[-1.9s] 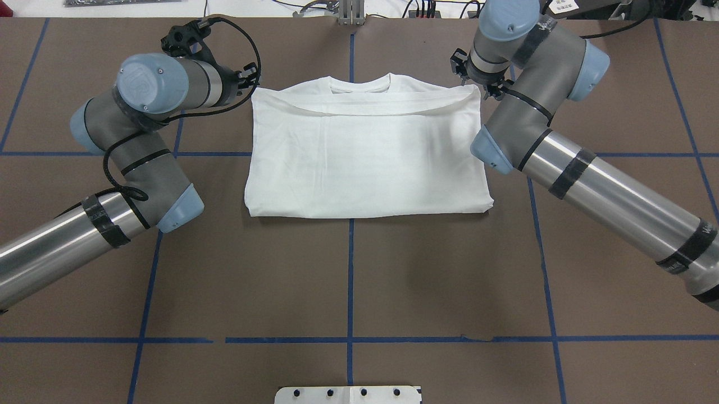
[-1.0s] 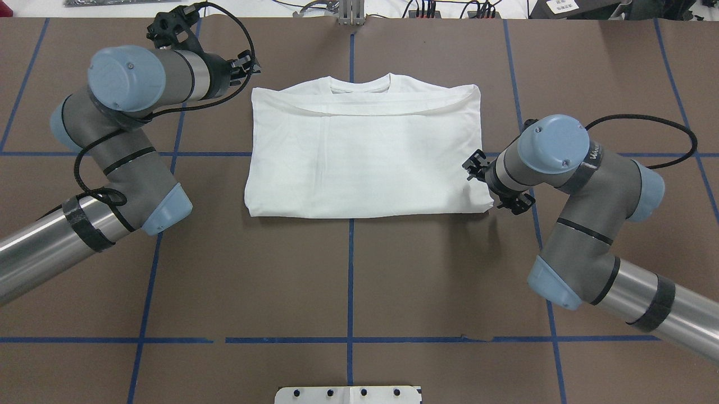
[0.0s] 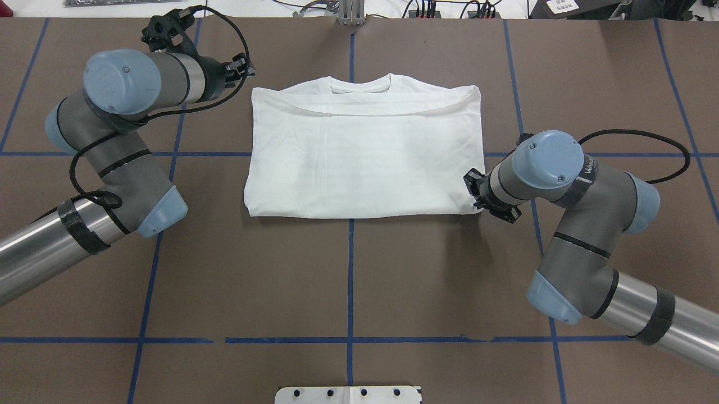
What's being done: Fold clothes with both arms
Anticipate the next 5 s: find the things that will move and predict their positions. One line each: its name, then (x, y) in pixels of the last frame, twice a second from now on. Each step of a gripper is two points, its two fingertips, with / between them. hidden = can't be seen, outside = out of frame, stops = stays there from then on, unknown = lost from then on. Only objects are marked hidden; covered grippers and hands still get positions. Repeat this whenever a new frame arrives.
white T-shirt: (365, 149) (379, 194) (391, 231) (400, 254) (408, 277) (412, 287) (412, 287) (412, 287) (367, 240) (339, 201) (336, 198)
robot's left gripper: (234, 81)/(252, 71) (242, 81)/(260, 71) (237, 115)/(270, 98) (240, 161)/(279, 143) (259, 231)/(299, 210) (265, 266)/(304, 248) (272, 269)/(298, 257) (275, 237)/(275, 237) (259, 145)/(259, 145) (274, 83)/(275, 83) (260, 88)/(280, 79)
robot's right gripper: (478, 204)/(478, 205) (465, 254)/(465, 254) (459, 396)/(459, 397) outside (449, 356)/(497, 391) (444, 214)/(484, 245) (453, 182)/(492, 212) (453, 181)/(492, 210) (451, 180)/(489, 209) (443, 180)/(481, 208) (404, 215)/(444, 243)

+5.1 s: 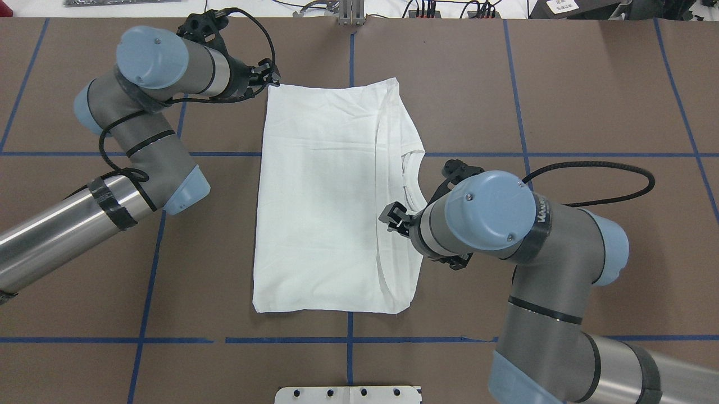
robot's left gripper: (254, 92)/(277, 82) (238, 102)/(261, 91) (227, 107)/(250, 97) stops
robot's right gripper: (393, 228)/(433, 254) (373, 258)/(419, 264) (377, 274)/(420, 262) (386, 286)/(426, 270) (416, 284)/(455, 266) (428, 283)/(470, 267) (389, 276)/(431, 292) (387, 269)/(417, 303) (389, 274)/(411, 305) (391, 280)/(412, 310) (391, 280)/(415, 314)

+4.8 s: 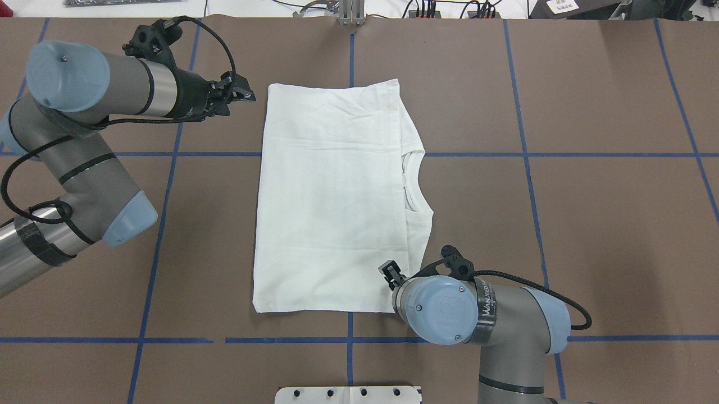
white T-shirt: (336, 199) (336, 199) (339, 200) (342, 201) (345, 203) (349, 207) (353, 210) (353, 210) (354, 214) (355, 221) (357, 220)
robot's left gripper: (230, 109)/(254, 97) (230, 108)/(254, 96) (227, 109)/(251, 96) (227, 113)/(250, 100) (258, 160)/(281, 144) (277, 262)/(301, 243) (273, 323)/(297, 303) (276, 337)/(298, 319) (286, 328)/(289, 326) (291, 332)/(292, 331) (289, 349)/(290, 348)
robot's right gripper: (391, 280)/(415, 313) (391, 283)/(411, 310) (397, 295)/(399, 298) (404, 293)/(406, 295) (420, 296)/(421, 298) (421, 297)/(423, 299) (422, 298)/(424, 300) (422, 299)/(424, 301) (423, 299)/(424, 301) (419, 311)/(421, 314) (427, 334)/(429, 337)

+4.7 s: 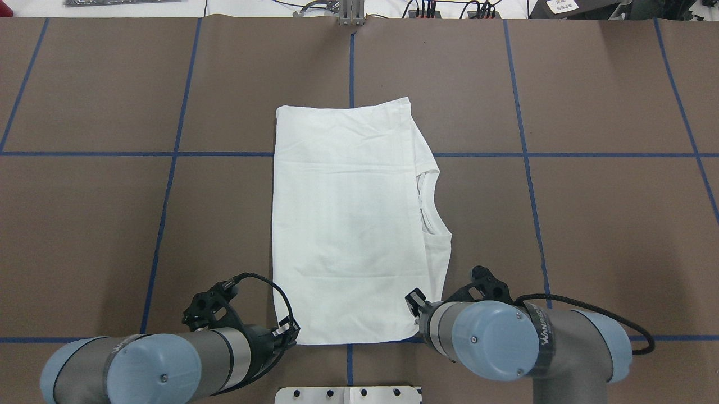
white T-shirt: (356, 224) (358, 218) (360, 210) (362, 200) (356, 192) (351, 183) stops
robot's left gripper: (290, 343)/(291, 342) (288, 337)/(289, 336) (295, 249)/(296, 248) (291, 184)/(292, 184) (290, 146)/(291, 146) (261, 112)/(276, 105) (242, 98)/(267, 88) (190, 109)/(216, 110) (62, 104)/(89, 116) outside outside
robot's right gripper: (422, 327)/(424, 329) (431, 318)/(433, 320) (423, 238)/(424, 241) (412, 173)/(413, 175) (400, 147)/(402, 149) (404, 111)/(418, 123) (441, 82)/(475, 103) (538, 101)/(577, 115) (667, 116)/(708, 121) outside outside

